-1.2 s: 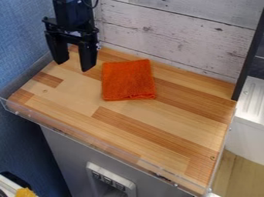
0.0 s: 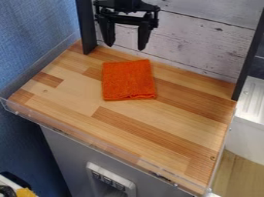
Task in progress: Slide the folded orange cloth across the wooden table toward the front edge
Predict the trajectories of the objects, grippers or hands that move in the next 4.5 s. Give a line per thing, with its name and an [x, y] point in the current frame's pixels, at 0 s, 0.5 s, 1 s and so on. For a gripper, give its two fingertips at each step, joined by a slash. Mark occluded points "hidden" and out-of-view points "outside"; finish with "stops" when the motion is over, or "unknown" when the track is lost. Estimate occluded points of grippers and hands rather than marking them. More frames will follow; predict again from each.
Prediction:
folded orange cloth: [128, 81] [128, 81] [128, 81] [128, 81] [128, 81] [128, 81] [127, 81] [131, 91] [139, 105] [146, 117]
black robot gripper: [110, 46]/[141, 50] [118, 43]/[146, 46] [128, 51]/[145, 52] [138, 67]/[142, 68] [137, 79]/[140, 80] [136, 86]/[140, 86] [133, 87]/[137, 88] [138, 100]/[142, 100] [146, 115]/[150, 116] [152, 128]/[156, 129]

